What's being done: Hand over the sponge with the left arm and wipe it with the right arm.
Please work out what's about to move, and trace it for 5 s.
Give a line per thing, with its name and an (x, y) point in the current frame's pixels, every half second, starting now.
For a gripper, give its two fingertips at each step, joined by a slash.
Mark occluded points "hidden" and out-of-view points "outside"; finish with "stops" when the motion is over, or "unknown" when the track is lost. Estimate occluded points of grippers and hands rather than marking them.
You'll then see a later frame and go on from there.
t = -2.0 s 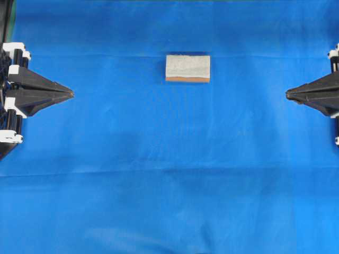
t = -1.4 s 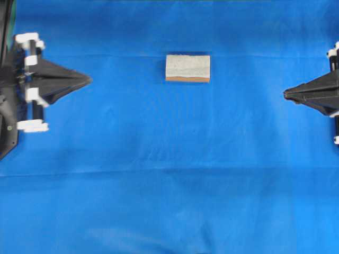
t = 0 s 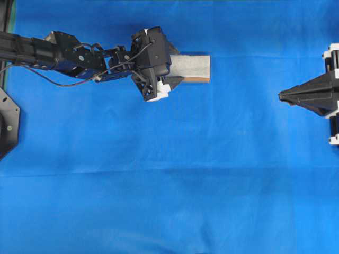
grey and orange sponge: (188, 68) (187, 69) (184, 74) (187, 95) (187, 113) (187, 116) (187, 116) (186, 114) stops
robot's left gripper: (179, 50)/(185, 83) (178, 58)/(182, 75) (175, 59)/(179, 75) (178, 83)/(181, 101) (178, 102)/(180, 120) (178, 102)/(180, 120) (179, 102)/(181, 120) (179, 102)/(180, 119) (179, 102)/(180, 118) (180, 94)/(182, 124) (141, 85)/(142, 122)
robot's right gripper: (284, 104)/(284, 91) (283, 104)/(282, 92) (283, 104)/(282, 92) (280, 105)/(279, 93) (273, 106)/(273, 95) (241, 126)/(239, 84) (198, 131)/(200, 92) (187, 129)/(191, 93) (188, 124)/(190, 99) (190, 120)/(191, 105) (192, 119)/(193, 103)

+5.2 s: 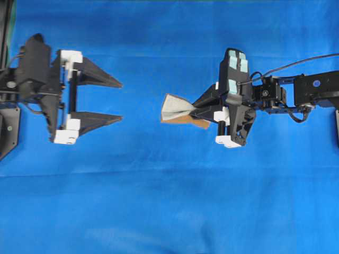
grey and orange sponge: (186, 112) (185, 116) (184, 125) (186, 104) (189, 89) (184, 135) (185, 122) (186, 110) (187, 97) (185, 135) (185, 135)
robot's left gripper: (122, 82)/(122, 120) (115, 82)/(114, 121) stops
robot's right gripper: (192, 119)/(193, 104) (190, 125)/(191, 110) (189, 136)/(190, 123) (193, 106)/(195, 93) (194, 93)/(197, 81) (192, 152)/(193, 138) (195, 153)/(195, 140) (196, 105)/(198, 93) (195, 106)/(197, 94) (193, 167)/(193, 153) (194, 138)/(196, 126)

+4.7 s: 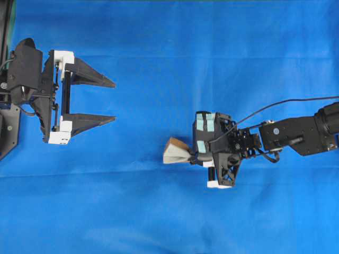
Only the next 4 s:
grey and orange sponge: (184, 152) (186, 122) (187, 114) (186, 116) (186, 118) stops
robot's left gripper: (114, 83)/(113, 121) (114, 83)/(113, 122) (114, 83)/(113, 121) (114, 83)/(113, 121) (114, 83)/(113, 121) (114, 83)/(113, 121) (113, 83)/(112, 121) (89, 79)/(87, 118) (55, 81)/(51, 120)
robot's right gripper: (193, 168)/(193, 154) (195, 120)/(196, 108) (194, 115)/(196, 103) (191, 125)/(195, 97) (192, 131)/(195, 98) (201, 120)/(204, 83) (205, 118)/(208, 79) (246, 111)/(249, 69) (298, 111)/(300, 69)

